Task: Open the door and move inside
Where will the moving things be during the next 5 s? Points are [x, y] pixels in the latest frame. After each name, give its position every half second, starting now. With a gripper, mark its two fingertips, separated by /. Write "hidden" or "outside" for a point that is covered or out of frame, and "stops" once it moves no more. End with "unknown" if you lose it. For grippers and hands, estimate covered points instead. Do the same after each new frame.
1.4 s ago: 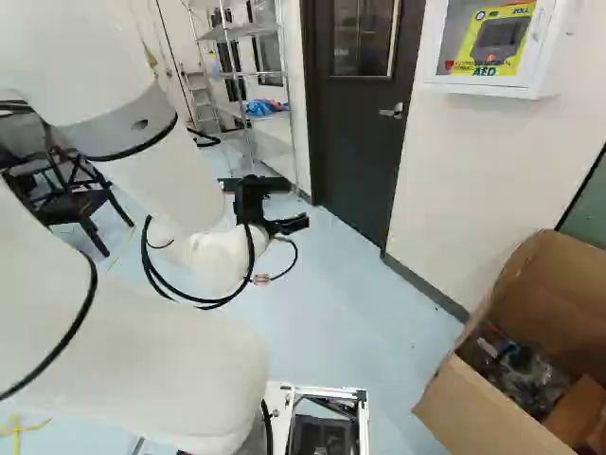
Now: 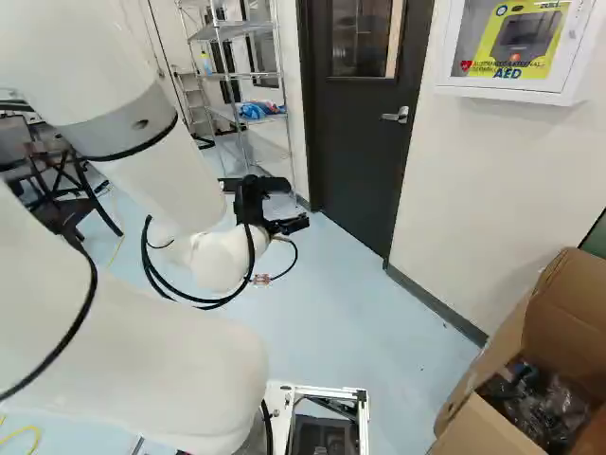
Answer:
dark door with window and lever handle: [362, 116] [351, 119] [340, 121] [323, 124] [300, 128] [280, 132] [265, 135] [253, 139] stops

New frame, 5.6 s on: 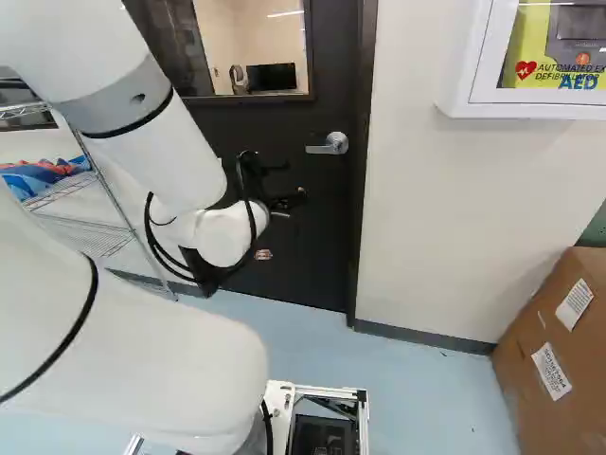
black two-finger gripper: [307, 198]/[304, 191] [307, 183]/[304, 175] [308, 168]/[306, 161] [310, 153]/[307, 146] [312, 140]/[309, 133] [315, 133]/[312, 126] [317, 132]/[314, 126] [317, 140]/[314, 134] [317, 151]/[314, 144] [317, 161]/[314, 155] [318, 172]/[315, 165]

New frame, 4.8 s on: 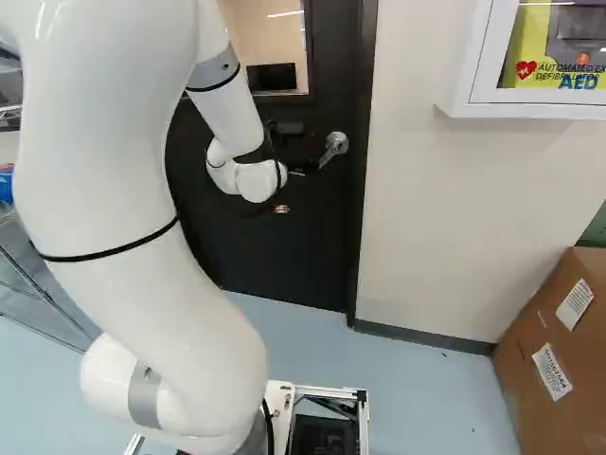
black two-finger gripper: [318, 168]/[315, 161] [318, 177]/[315, 171] [318, 182]/[315, 175] [317, 175]/[315, 168] [317, 168]/[314, 161] [317, 159]/[314, 152] [320, 147]/[317, 140] [323, 138]/[320, 132] [328, 141]/[325, 135] [328, 150]/[325, 143] [328, 161]/[325, 155]

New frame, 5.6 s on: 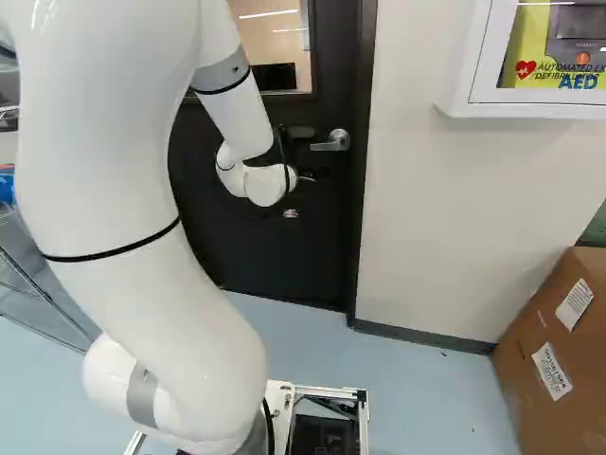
black two-finger gripper: [329, 175]/[326, 169] [333, 176]/[330, 169] [337, 177]/[335, 170] [340, 177]/[338, 170] [338, 173]/[336, 167] [338, 169]/[337, 163] [334, 166]/[332, 160] [321, 164]/[319, 159] [308, 163]/[306, 157] [298, 160]/[296, 155] [293, 158]/[291, 153]

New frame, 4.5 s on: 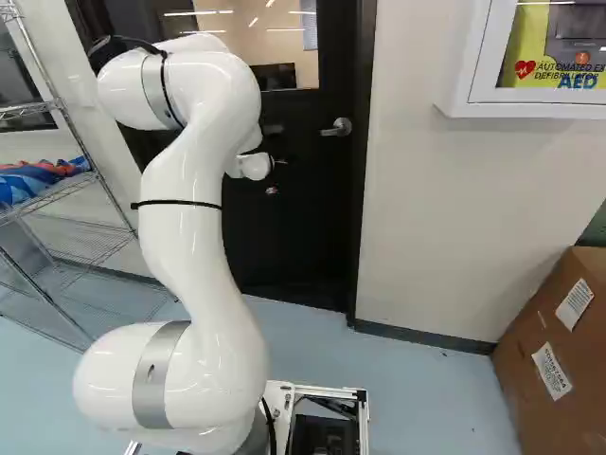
black two-finger gripper: [298, 160]/[296, 155] [293, 158]/[291, 153] [289, 159]/[287, 153] [285, 159]/[283, 154] [283, 161]/[281, 156] [280, 164]/[279, 158] [278, 168]/[276, 161] [275, 171]/[273, 164] [274, 175]/[271, 169] [275, 182]/[272, 175] [280, 190]/[277, 183]

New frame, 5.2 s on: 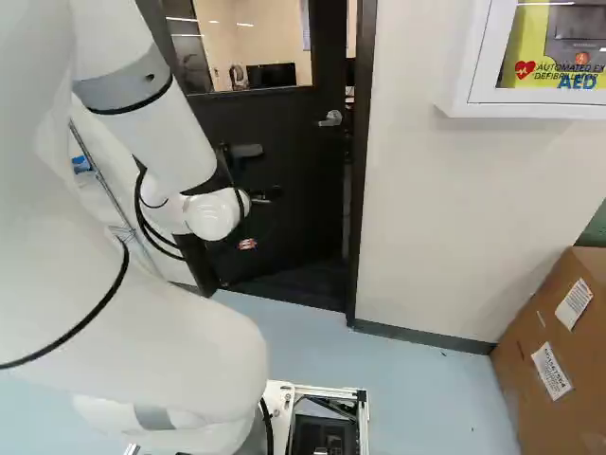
dark door with window and lever handle: [248, 127] [249, 128] [248, 129] [247, 132] [254, 136] [271, 139] [274, 144] [277, 149] [278, 152] stops
black two-finger gripper: [283, 193]/[280, 186] [287, 198]/[284, 190] [287, 198]/[284, 191] [287, 198]/[284, 191] [287, 198]/[284, 191] [287, 198]/[284, 191] [287, 198]/[284, 191] [287, 198]/[284, 191] [287, 198]/[284, 191] [290, 198]/[287, 191] [302, 199]/[299, 191]

